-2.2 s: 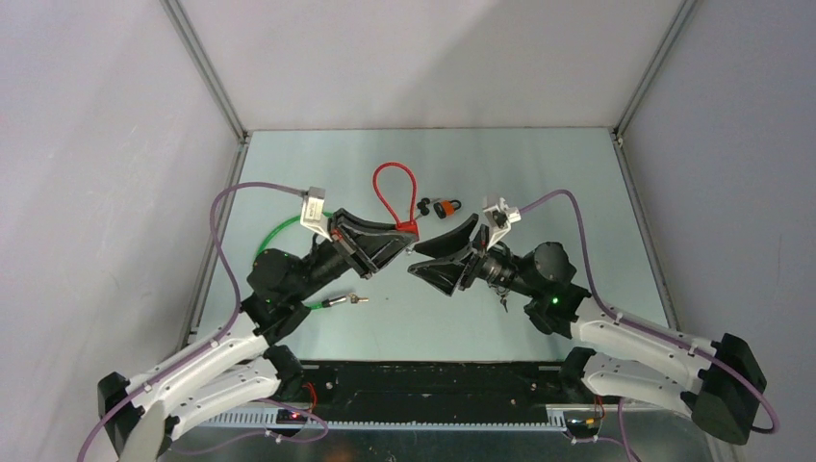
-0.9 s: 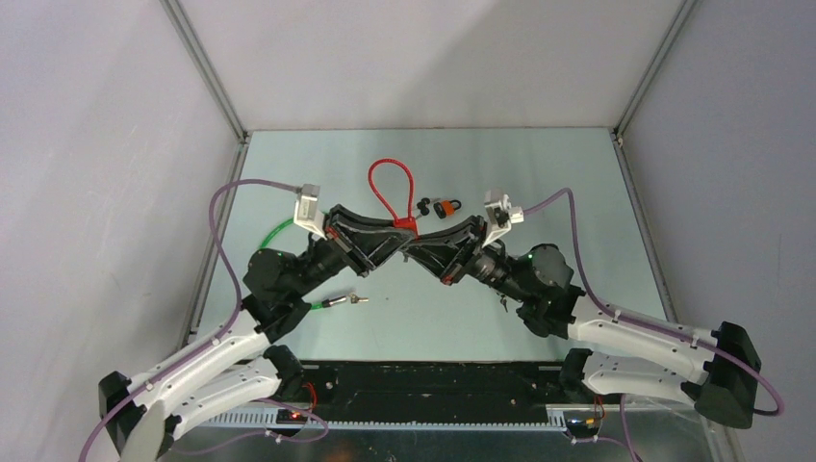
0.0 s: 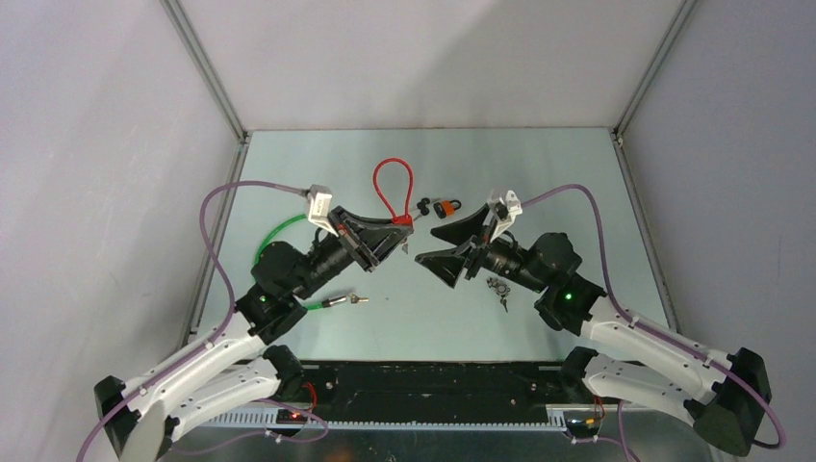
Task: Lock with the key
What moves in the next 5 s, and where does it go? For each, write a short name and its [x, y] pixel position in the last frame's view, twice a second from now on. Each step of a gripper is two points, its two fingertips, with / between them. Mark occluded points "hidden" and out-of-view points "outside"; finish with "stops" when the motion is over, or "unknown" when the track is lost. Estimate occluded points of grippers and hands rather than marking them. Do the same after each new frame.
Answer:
red cable padlock: [395, 197] [399, 199] [399, 199] [403, 204] [382, 188] [354, 178] [420, 230] [431, 269] [432, 277] stops
small keys for red padlock: [405, 246] [408, 253] [407, 251] [409, 258] [397, 273] [400, 277] [439, 264] [447, 287] [447, 295] [447, 295] hidden
robot's left gripper: [408, 223]/[409, 224] [412, 228]/[413, 229] [413, 228]/[414, 230] [412, 229]/[413, 231] [405, 224]/[406, 225] [373, 200]/[374, 201] [424, 245]/[425, 245] [431, 289]/[433, 288] [418, 287]/[438, 277] [358, 254]/[389, 242] [284, 237]/[314, 220]
robot's right gripper: [416, 255]/[430, 231] [406, 259]/[408, 236] [401, 245]/[401, 239] [403, 248]/[403, 248] [396, 265]/[396, 265] [392, 277]/[392, 277] [441, 256]/[442, 256] [451, 280]/[451, 280] [442, 284]/[459, 286] [427, 274]/[454, 269] [350, 308]/[364, 281]

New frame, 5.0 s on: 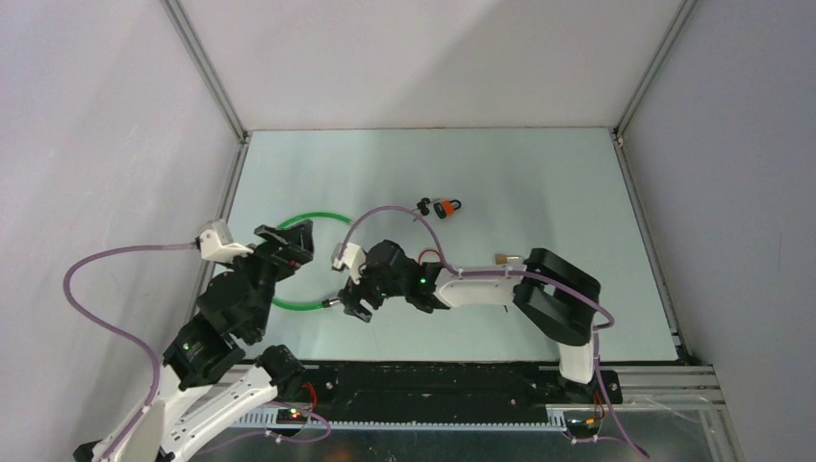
green cable lock: [305, 260] [305, 260] [312, 256] [327, 247] [332, 241] [337, 237] [330, 230] [345, 207] stops
silver keys for green lock: hidden [361, 300] [365, 299] [385, 295] [377, 286] [369, 288] [358, 285] [350, 275] [348, 276] stops
robot's left gripper: [279, 236]/[308, 219] [272, 240]/[302, 224] [270, 242]/[300, 226] [290, 254]/[319, 233] [309, 275]/[331, 250] [327, 261]/[328, 259] [320, 252]/[321, 251] [322, 216]/[324, 215] [332, 220]/[333, 221] stops
robot's right gripper: [345, 310]/[357, 282] [330, 314]/[331, 291] [331, 299]/[331, 298] [351, 284]/[352, 281] [345, 275]/[345, 271] [343, 276]/[343, 273] [352, 265]/[358, 246] [371, 231]/[387, 217] [373, 235]/[388, 227] [393, 222]/[406, 217] [390, 226]/[410, 220]

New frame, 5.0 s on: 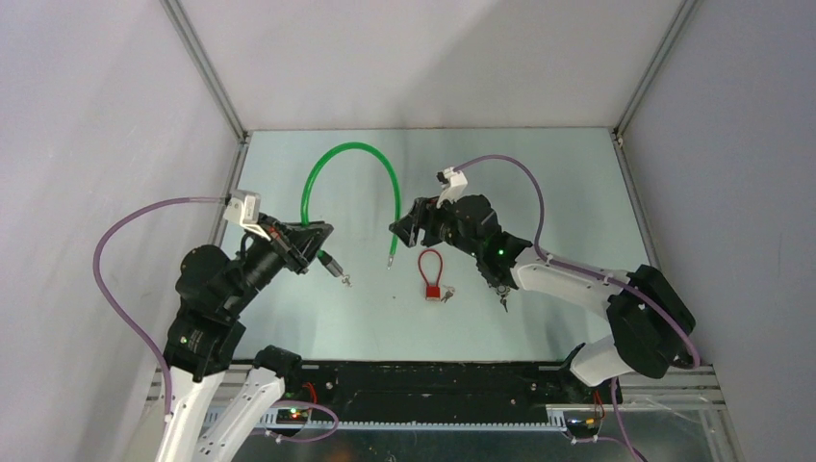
green cable lock: [351, 204] [351, 207] [366, 197] [382, 205] [383, 207] [383, 207] [378, 201] [369, 193] [361, 187] [363, 182] [373, 174]
silver keys for green lock: [345, 281] [347, 282] [358, 281] [368, 284] [369, 282] [369, 280] [366, 277] [363, 272] [362, 267] stops
robot's left gripper: [329, 222]/[330, 223] [331, 225]/[332, 226] [346, 227]/[347, 227] [363, 240]/[364, 241] [362, 242]/[363, 243] [361, 237]/[362, 239] [361, 229]/[361, 230] [357, 218]/[358, 219] [350, 210]/[351, 210] [345, 204]/[354, 211] [345, 211]/[362, 220]
robot's right gripper: [391, 226]/[411, 220] [388, 229]/[389, 229] [387, 213]/[388, 213] [392, 211]/[393, 212] [394, 216]/[395, 217] [392, 217]/[393, 218] [386, 219]/[387, 220] [385, 215]/[386, 215] [375, 213]/[376, 213] [370, 213]/[370, 213] [378, 204]/[378, 205]

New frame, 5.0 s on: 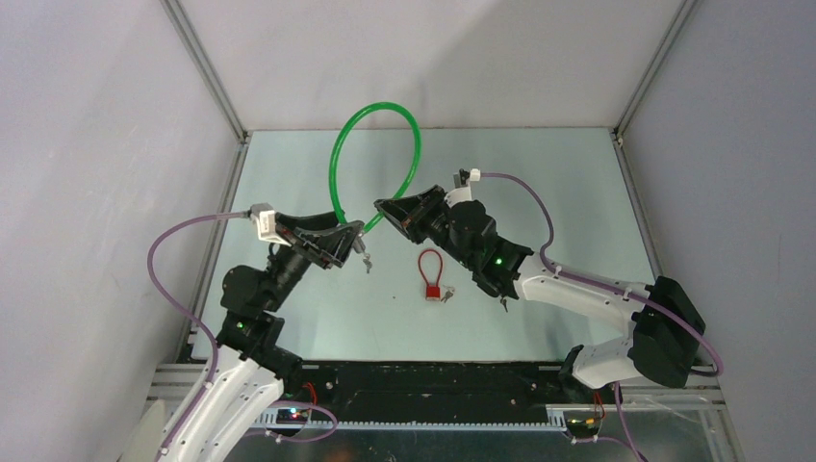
green cable lock: [374, 174] [369, 174] [367, 172] [350, 163] [331, 152] [319, 154] [318, 154] [322, 152] [321, 151] [325, 158] [322, 171]
silver keys for green lock: [367, 263] [370, 259] [370, 255] [363, 249] [358, 244] [354, 250] [355, 254] [355, 251] [352, 242] [385, 259] [404, 263]
robot's left gripper: [345, 211]/[362, 220] [367, 218]/[377, 222] [375, 220]/[378, 221] [370, 215]/[373, 216] [358, 204]/[361, 207] [356, 209]/[357, 214] [357, 208]/[358, 213] [357, 206]/[358, 210] [353, 202]/[355, 204] [360, 214]/[363, 215] [340, 201]/[344, 201]
robot's right gripper: [378, 204]/[378, 205] [381, 203]/[381, 204] [381, 203]/[381, 204] [383, 196]/[397, 204] [375, 237]/[381, 232] [362, 250]/[353, 242] [354, 255]/[348, 251] [348, 250]/[348, 250] [351, 243]/[351, 243] [372, 253]/[372, 253] [406, 269]/[406, 268]

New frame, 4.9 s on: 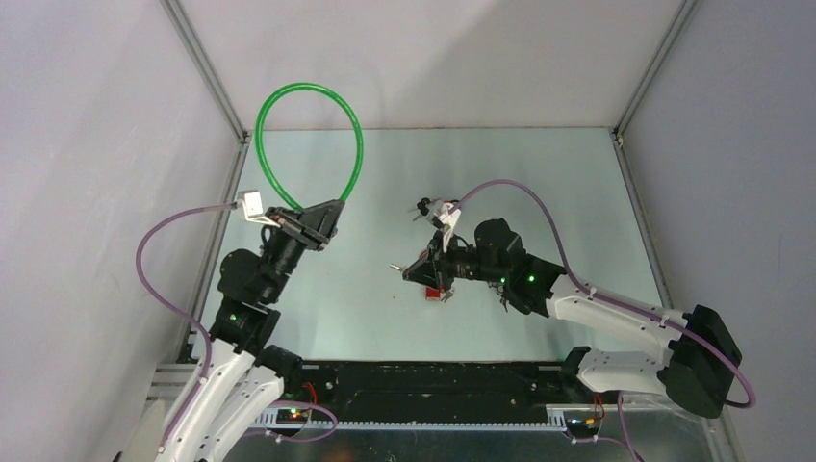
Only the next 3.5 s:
green cable lock: [310, 153] [362, 228] [366, 251] stops
silver keys for green lock: [400, 269] [416, 243] [407, 243] [374, 236] [374, 252] stops
robot's left gripper: [338, 200]/[342, 200] [356, 253]/[361, 251] [336, 282]/[360, 264] [305, 278]/[331, 255] [292, 256]/[324, 236] [268, 251]/[302, 233] [258, 252]/[293, 234] [257, 252]/[292, 234]
robot's right gripper: [405, 272]/[405, 272] [419, 245]/[419, 245] [406, 244]/[407, 244] [374, 240]/[377, 239] [376, 245]/[397, 240] [481, 193]/[520, 200] [625, 223]/[661, 250] [648, 239]/[682, 270]

